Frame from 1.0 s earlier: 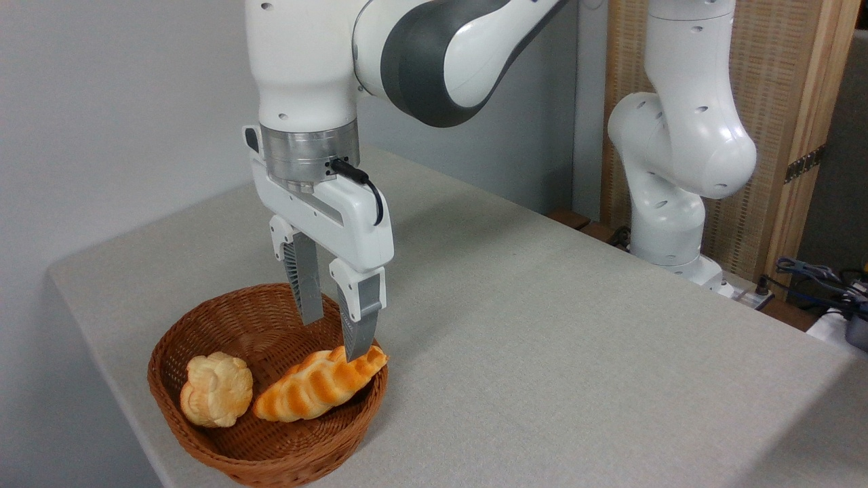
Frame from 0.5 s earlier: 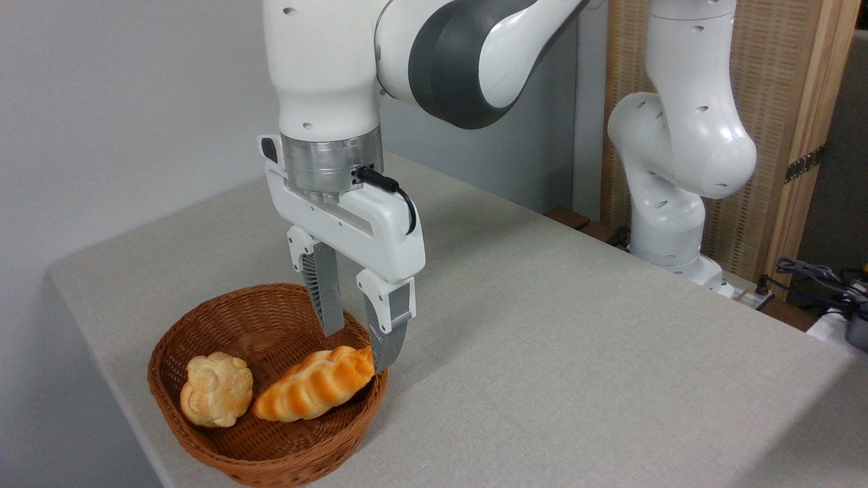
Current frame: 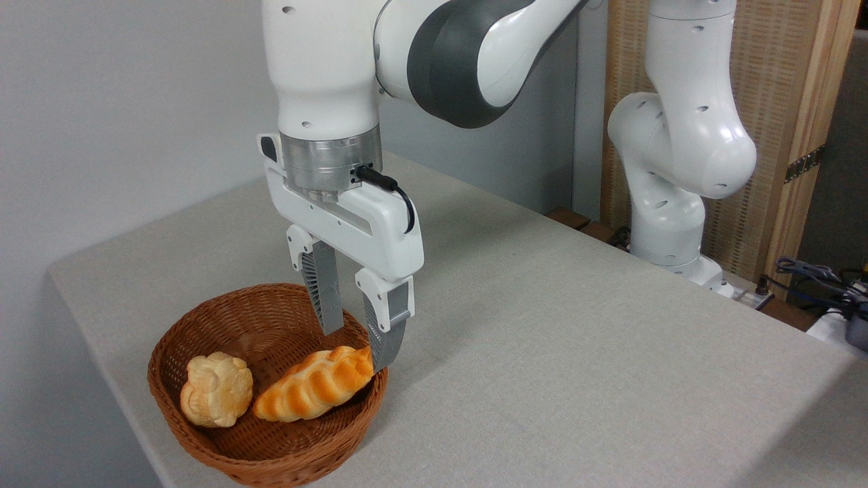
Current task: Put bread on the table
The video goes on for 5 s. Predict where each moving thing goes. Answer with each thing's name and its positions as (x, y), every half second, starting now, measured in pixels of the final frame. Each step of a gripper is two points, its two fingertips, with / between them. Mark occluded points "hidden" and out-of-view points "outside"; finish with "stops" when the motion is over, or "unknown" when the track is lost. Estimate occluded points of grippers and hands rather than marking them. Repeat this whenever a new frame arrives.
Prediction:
long striped bread roll: (319, 384) (319, 384) (319, 384) (319, 384) (319, 384) (319, 384) (319, 384) (319, 384) (316, 385) (319, 363) (323, 335)
robot gripper: (334, 331)/(381, 370) (334, 331)/(380, 370) (334, 331)/(377, 369) (333, 334)/(371, 373) (337, 343)/(370, 380) (341, 350)/(369, 384) (344, 354)/(366, 380) (345, 355)/(365, 380) (346, 357)/(361, 374) (346, 332)/(362, 346) (347, 299)/(363, 313)

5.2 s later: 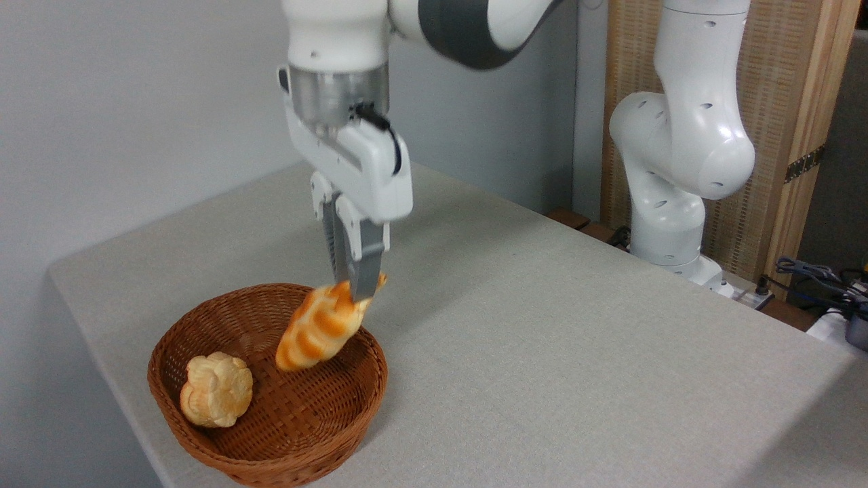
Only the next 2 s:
long striped bread roll: (324, 324) (366, 286) (412, 260) (454, 296) (496, 331)
robot gripper: (347, 286)/(364, 300) (385, 253)/(402, 265) (429, 232)/(446, 243) (399, 235)/(428, 260) (370, 239)/(410, 278)

